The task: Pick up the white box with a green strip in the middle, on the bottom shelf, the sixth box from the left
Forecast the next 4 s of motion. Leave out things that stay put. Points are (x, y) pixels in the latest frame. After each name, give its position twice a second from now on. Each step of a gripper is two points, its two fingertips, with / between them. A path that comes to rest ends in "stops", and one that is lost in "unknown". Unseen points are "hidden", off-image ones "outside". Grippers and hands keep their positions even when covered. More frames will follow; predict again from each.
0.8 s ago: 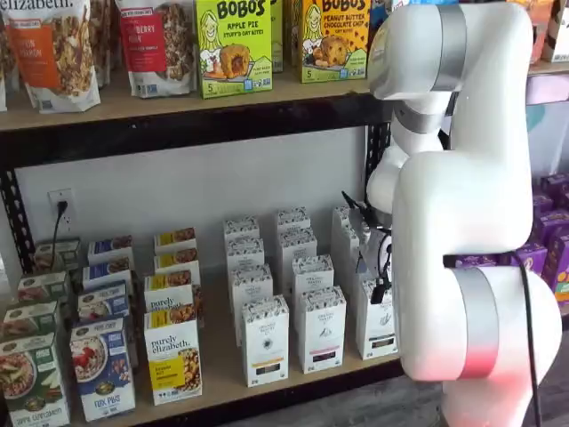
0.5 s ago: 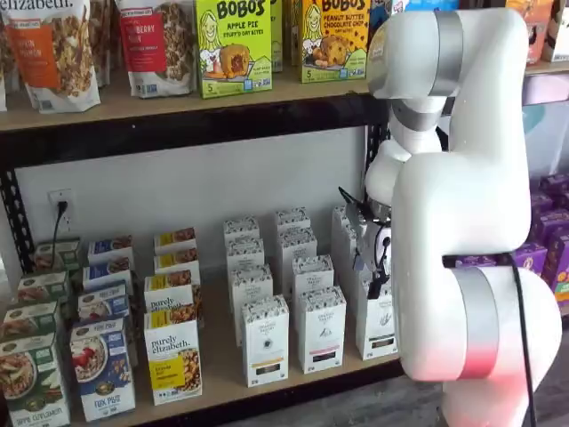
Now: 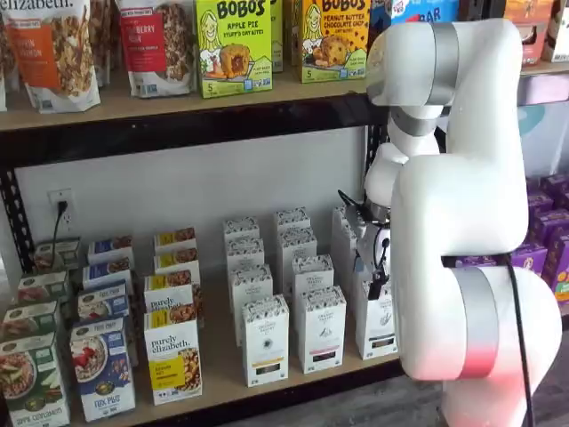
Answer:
white box with green strip: (378, 319) (378, 319) (378, 319) (378, 319) (378, 320) (378, 320) (380, 326) (385, 338) (389, 344)
robot gripper: (373, 300)/(365, 273) (377, 302)/(368, 278) (377, 307)/(369, 284) (378, 311)/(371, 290) (378, 314)/(372, 295) (378, 316)/(373, 301) (379, 320)/(374, 305) (384, 331)/(379, 316) (388, 338)/(382, 322)

